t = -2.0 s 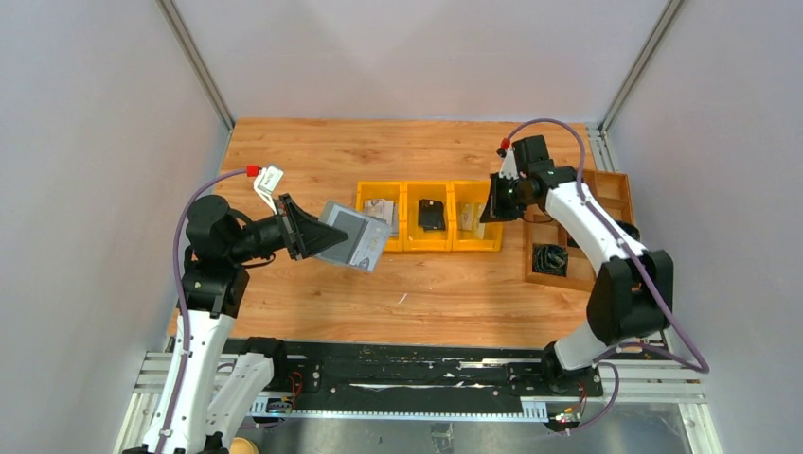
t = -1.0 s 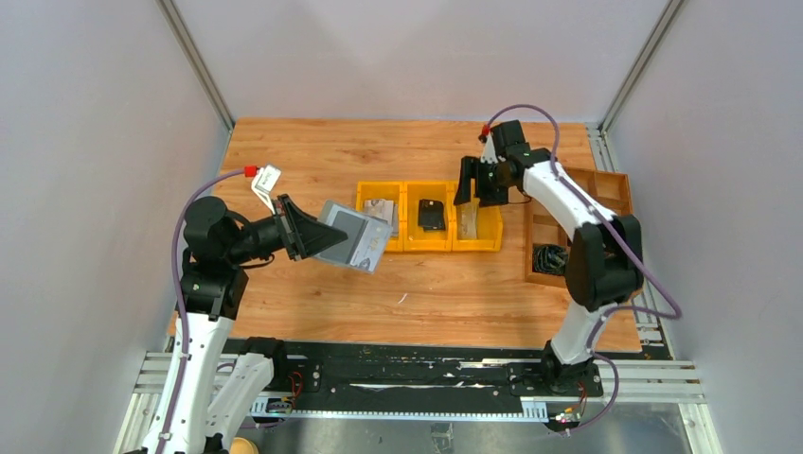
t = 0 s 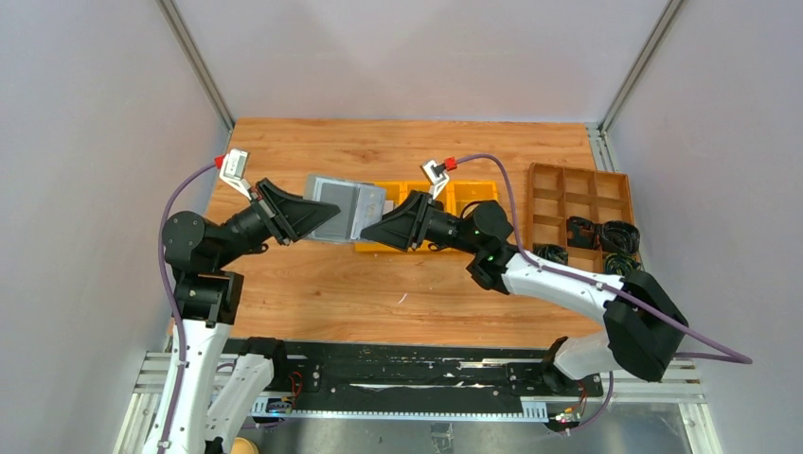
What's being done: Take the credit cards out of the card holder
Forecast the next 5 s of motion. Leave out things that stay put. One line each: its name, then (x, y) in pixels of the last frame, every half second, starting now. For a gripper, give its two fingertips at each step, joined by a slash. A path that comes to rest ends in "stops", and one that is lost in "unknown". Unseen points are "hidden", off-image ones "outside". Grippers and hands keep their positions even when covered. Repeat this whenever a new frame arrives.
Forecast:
grey card holder: (344, 209) (344, 209) (343, 209) (347, 226) (345, 261) (342, 279) (342, 275) (345, 255) (348, 263) (361, 292) (370, 285)
white credit card: (368, 214) (368, 213) (368, 212) (366, 225) (358, 248) (353, 263) (351, 259) (351, 238) (345, 244) (350, 273) (358, 266)
robot's left gripper: (337, 203)/(338, 204) (336, 202)/(337, 202) (334, 201)/(334, 202) (324, 201)/(337, 212) (333, 217)/(346, 249) (345, 258)/(348, 281) (348, 264)/(348, 268) (344, 235)/(345, 239) (345, 231)/(350, 247) (355, 278)/(354, 290) (362, 276)/(363, 281)
robot's right gripper: (361, 231)/(361, 226) (364, 229)/(359, 227) (369, 223)/(357, 217) (361, 226)/(361, 223) (358, 271)/(360, 266) (360, 284)/(360, 278) (358, 287)/(358, 271) (359, 244)/(358, 241) (356, 251)/(356, 247) (355, 279)/(356, 274) (363, 284)/(365, 267)

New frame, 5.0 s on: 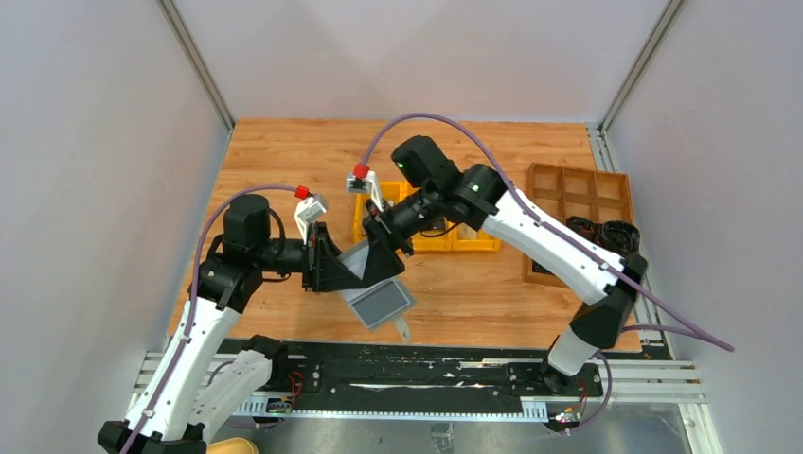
grey card holder: (370, 285) (372, 257) (375, 252) (378, 254) (373, 241) (361, 231) stops
white credit card: (358, 266) (358, 243) (358, 243) (361, 247) (356, 234) (348, 227) stops
robot's left gripper: (362, 276)/(363, 281) (360, 245)/(361, 249) (366, 258)/(366, 264) (368, 263)/(367, 266) (361, 246)/(363, 249) (356, 238)/(359, 241) stops
robot's right gripper: (363, 284)/(365, 267) (380, 264)/(380, 262) (385, 265)/(385, 264) (389, 269)/(389, 266) (405, 222)/(419, 209) (371, 216)/(380, 211) (376, 204)/(387, 197) (362, 237)/(370, 231) (355, 231)/(362, 229) stops

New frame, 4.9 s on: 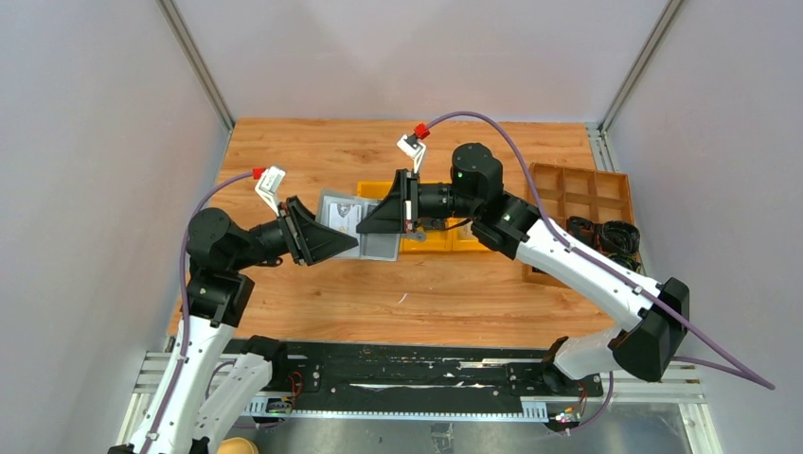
grey card holder: (359, 226) (363, 229) (360, 226) (355, 220) (350, 215) (321, 207) (338, 228) (345, 237) (349, 242) stops
white credit card: (344, 222) (355, 227) (362, 228) (364, 220) (395, 215) (405, 200) (386, 212) stops
robot's left gripper: (356, 236)/(358, 241) (360, 238)/(360, 241) (359, 235)/(360, 238) (356, 230)/(358, 232) (349, 224)/(352, 227) (316, 212)/(323, 215) (333, 236)/(337, 242) (340, 246)/(343, 253) stops
robot's right gripper: (357, 227)/(357, 227) (370, 231)/(370, 231) (375, 231)/(376, 230) (364, 224)/(364, 224) (402, 215)/(402, 215) (412, 200)/(412, 200) (379, 215)/(379, 215) (367, 218)/(379, 219) (380, 169)/(393, 165) (366, 240)/(364, 229) (360, 244)/(360, 243)

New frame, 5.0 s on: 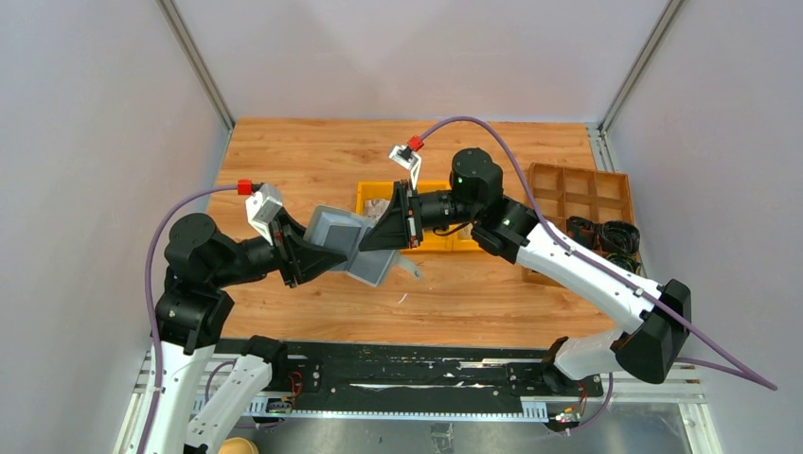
gold credit card: hidden hidden hidden hidden hidden (354, 251) (361, 261) (348, 257) (330, 248) stops
robot's left gripper: (343, 246)/(347, 254) (344, 248)/(349, 263) (340, 239)/(349, 257) (337, 237)/(351, 270) (330, 229)/(348, 259) (324, 230)/(339, 251) (322, 230)/(331, 241) (308, 216)/(333, 239) (321, 226)/(341, 254) (342, 248)/(343, 254) (334, 234)/(337, 238)
robot's right gripper: (360, 244)/(360, 243) (364, 246)/(365, 245) (367, 246)/(367, 246) (360, 241)/(361, 240) (352, 241)/(354, 241) (354, 239)/(355, 238) (364, 248)/(365, 248) (361, 259)/(361, 258) (359, 262)/(360, 260) (362, 264)/(362, 262) (389, 228)/(398, 211)

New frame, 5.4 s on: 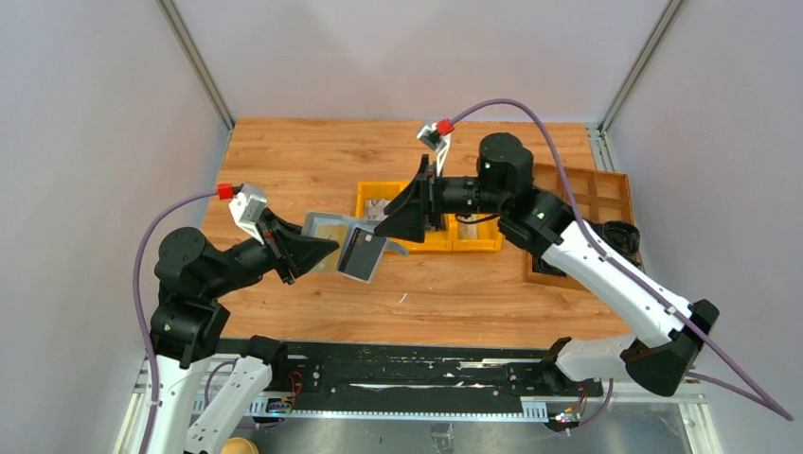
grey card holder: (345, 247) (353, 254) (360, 259) (359, 249) (352, 236) (350, 231) (349, 230) (353, 237) (358, 240) (357, 236) (354, 231)
gold credit card: (327, 245) (336, 252) (344, 258) (345, 249) (341, 238) (340, 235) (338, 232) (343, 239) (351, 244) (353, 241) (353, 236)
robot's left gripper: (335, 237)/(338, 240) (344, 242)/(346, 245) (349, 246)/(351, 256) (350, 250)/(351, 253) (342, 228)/(344, 230) (346, 231)/(347, 233) (344, 228)/(345, 230) (348, 232)/(350, 236) (352, 237)/(353, 240) (351, 231)/(352, 233) (348, 227)/(349, 228)
robot's right gripper: (375, 230)/(383, 212) (364, 250)/(364, 244) (371, 259)/(370, 255) (379, 253)/(379, 237) (376, 225)/(377, 213) (356, 238)/(358, 230) (351, 229)/(351, 228) (355, 236)/(355, 236) (368, 243)/(368, 243) (367, 241)/(366, 238) (359, 234)/(359, 234)

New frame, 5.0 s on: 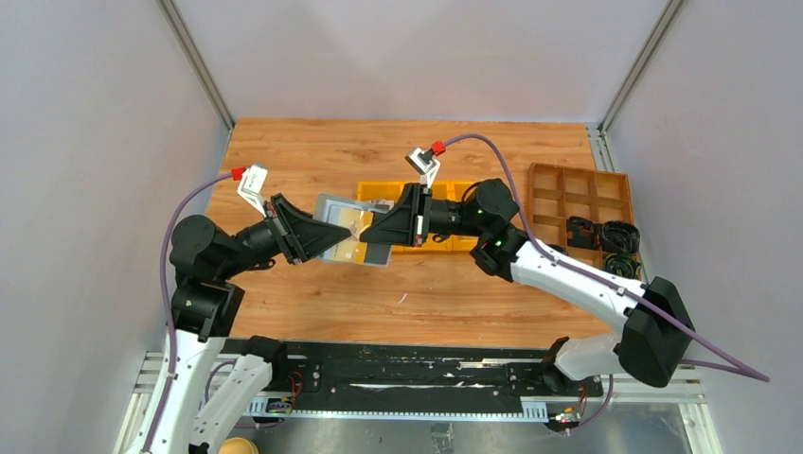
grey card holder: (354, 231) (350, 229) (346, 228) (346, 226) (349, 225) (348, 219) (345, 210) (344, 206) (344, 208) (345, 242) (346, 288)
gold credit card: (353, 236) (403, 229) (454, 221) (476, 218) (476, 221) (476, 222) (476, 222) (476, 222) (476, 222) hidden hidden
robot's left gripper: (348, 227)/(349, 228) (339, 217)/(342, 219) (335, 219)/(338, 221) (340, 225)/(342, 228) (341, 223)/(343, 226) (340, 213)/(342, 217) (336, 205)/(338, 208) (333, 201)/(335, 205) (331, 199)/(333, 203) (311, 199)/(336, 233) (343, 242)/(350, 281)
robot's right gripper: (360, 234)/(360, 234) (446, 197)/(446, 197) (484, 211)/(484, 211) (469, 216)/(471, 216) (455, 172)/(475, 175) (401, 224)/(403, 217) (380, 248)/(375, 237) (363, 240)/(354, 227) (366, 225)/(363, 221) (359, 227)/(360, 224) (366, 291)/(367, 287)

